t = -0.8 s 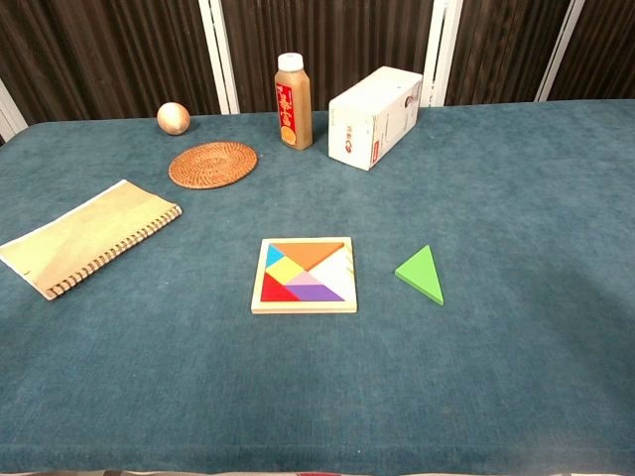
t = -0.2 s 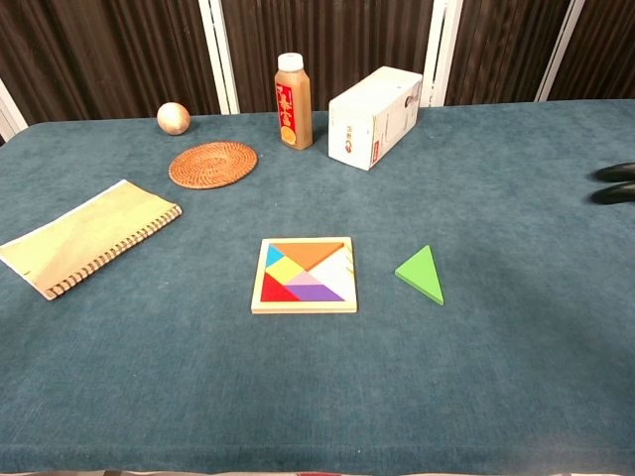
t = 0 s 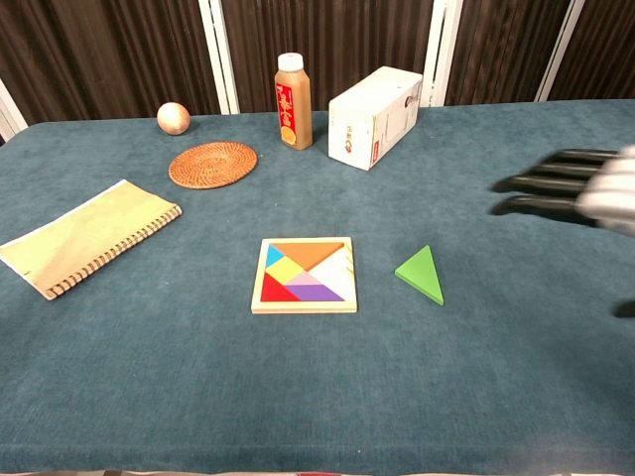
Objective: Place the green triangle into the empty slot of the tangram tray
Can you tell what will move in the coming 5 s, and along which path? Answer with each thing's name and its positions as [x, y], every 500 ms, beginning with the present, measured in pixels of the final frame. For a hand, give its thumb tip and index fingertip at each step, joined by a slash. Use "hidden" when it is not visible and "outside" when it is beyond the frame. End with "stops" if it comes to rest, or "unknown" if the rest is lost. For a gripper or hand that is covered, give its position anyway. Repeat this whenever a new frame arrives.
green triangle piece: [422, 274] [422, 274] [422, 274] [426, 276] [428, 279] [388, 260] [356, 251] [341, 254] [334, 257] [334, 263] [333, 268]
silver five-fingered robot hand: [615, 311]/[491, 211] [487, 272]/[410, 224] [463, 283]/[403, 248] [447, 281]/[411, 259] [443, 282]/[415, 262] [403, 264]/[376, 241] [371, 255]/[344, 231] [355, 256]/[330, 235] [348, 260]/[324, 238] [348, 267]/[322, 246] [348, 272]/[321, 251]

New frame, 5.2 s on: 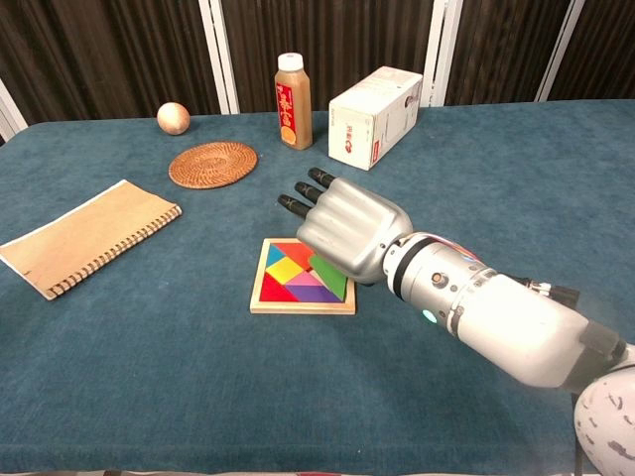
silver five-fingered robot hand: [348, 273]/[320, 252] [349, 273]/[321, 252] [353, 273]/[314, 248] [356, 272]/[304, 237] [361, 286]/[301, 246] [378, 310]/[315, 272] [385, 310]/[324, 276] [387, 282]/[319, 235] [376, 288]/[314, 244] [382, 294]/[320, 251] [432, 274]/[372, 221]

